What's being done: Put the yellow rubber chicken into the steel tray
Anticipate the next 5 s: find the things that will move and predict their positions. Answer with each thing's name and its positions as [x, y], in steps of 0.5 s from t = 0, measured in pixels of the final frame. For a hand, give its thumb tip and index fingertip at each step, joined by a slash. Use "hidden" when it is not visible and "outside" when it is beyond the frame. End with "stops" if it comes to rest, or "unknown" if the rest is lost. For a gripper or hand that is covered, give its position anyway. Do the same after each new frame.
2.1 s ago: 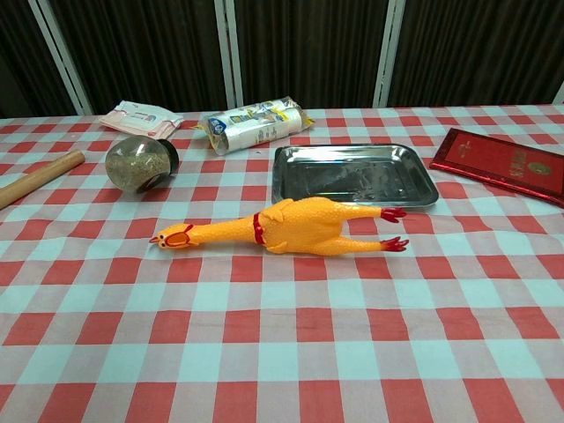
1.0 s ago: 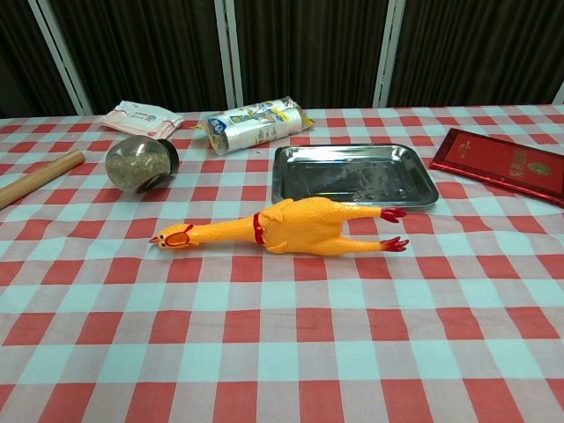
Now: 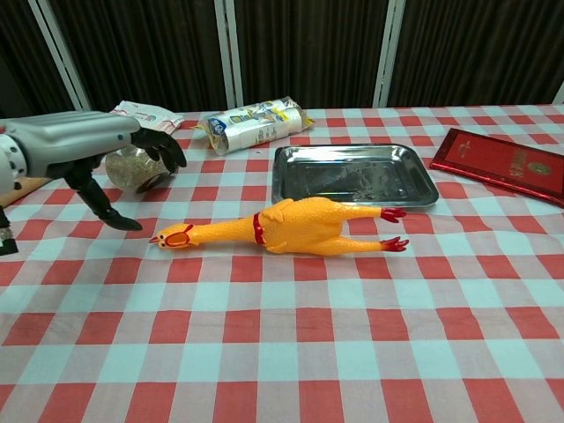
yellow rubber chicken: [287, 228] [287, 228] [288, 229] [290, 229] [288, 211] [281, 159] [329, 128] [382, 122] [403, 118] [424, 124] [434, 129]
left robot hand: [141, 227]/[185, 165] [205, 245]/[234, 195] [239, 246]/[258, 212] [249, 241]/[263, 215] [246, 215]/[260, 189] [237, 155]/[254, 127] [279, 122]/[297, 83] [325, 113]/[342, 63] [349, 112]/[361, 62] [372, 123]/[382, 74] [383, 123]/[391, 77]
right robot hand: outside outside outside outside outside outside outside [509, 140]/[476, 48] [495, 153]/[467, 67] [484, 145]/[464, 61] [482, 154]/[461, 79]

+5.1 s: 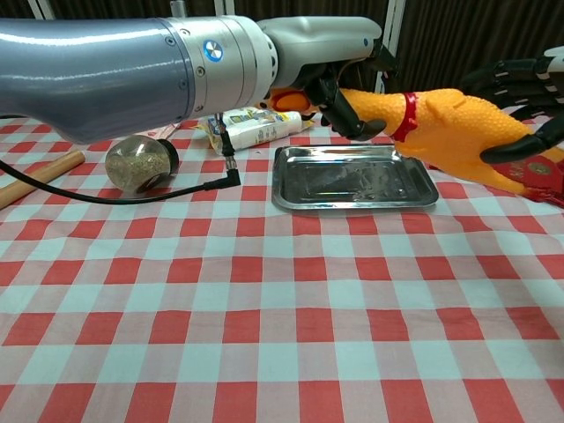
yellow rubber chicken: [436, 130] [437, 133] [442, 130] [443, 131] [442, 132] [442, 130] [458, 140] [457, 137] [454, 136] [453, 139] [458, 140]
left robot hand: [385, 123]/[393, 78] [387, 127]/[396, 80] [391, 127]/[398, 80] [392, 124]/[398, 77] [391, 120]/[396, 73] [391, 119]/[395, 74] [406, 131]/[411, 86] [406, 133]/[410, 89] [402, 131]/[405, 87] [400, 129]/[404, 85] [406, 134]/[410, 90]
right robot hand: [481, 156]/[461, 83] [477, 160]/[476, 101] [485, 155]/[491, 100] [494, 160]/[486, 100] [503, 171]/[480, 101] [508, 189]/[489, 102] [496, 174]/[492, 102] [493, 164]/[495, 99] [494, 168]/[490, 98] [496, 176]/[469, 97] [488, 165]/[471, 99]

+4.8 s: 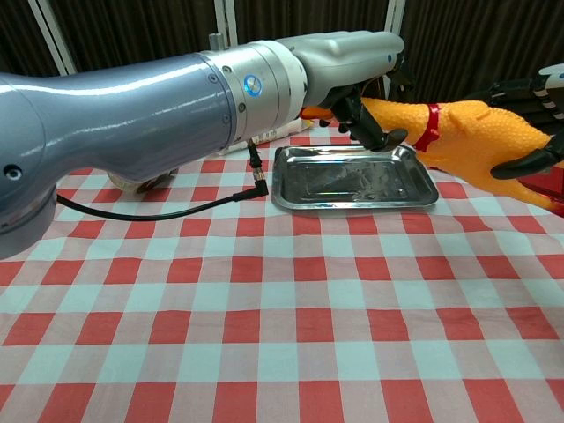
yellow rubber chicken: [457, 142] [458, 138] [460, 142] [441, 135] [403, 123] [356, 124] [364, 138] [370, 154] [352, 172] stops
left robot hand: [406, 132]/[411, 88] [406, 137]/[410, 93] [407, 137]/[410, 93] [388, 128]/[386, 88] [352, 122]/[347, 87] [312, 128]/[305, 103] [328, 143]/[319, 123] [344, 162]/[332, 134] [336, 180]/[322, 130] [328, 149]/[308, 89] [187, 114]/[181, 42]
right robot hand: [491, 172]/[464, 100] [483, 155]/[483, 97] [487, 160]/[486, 103] [521, 173]/[483, 95] [555, 121]/[520, 75] outside outside outside outside outside outside

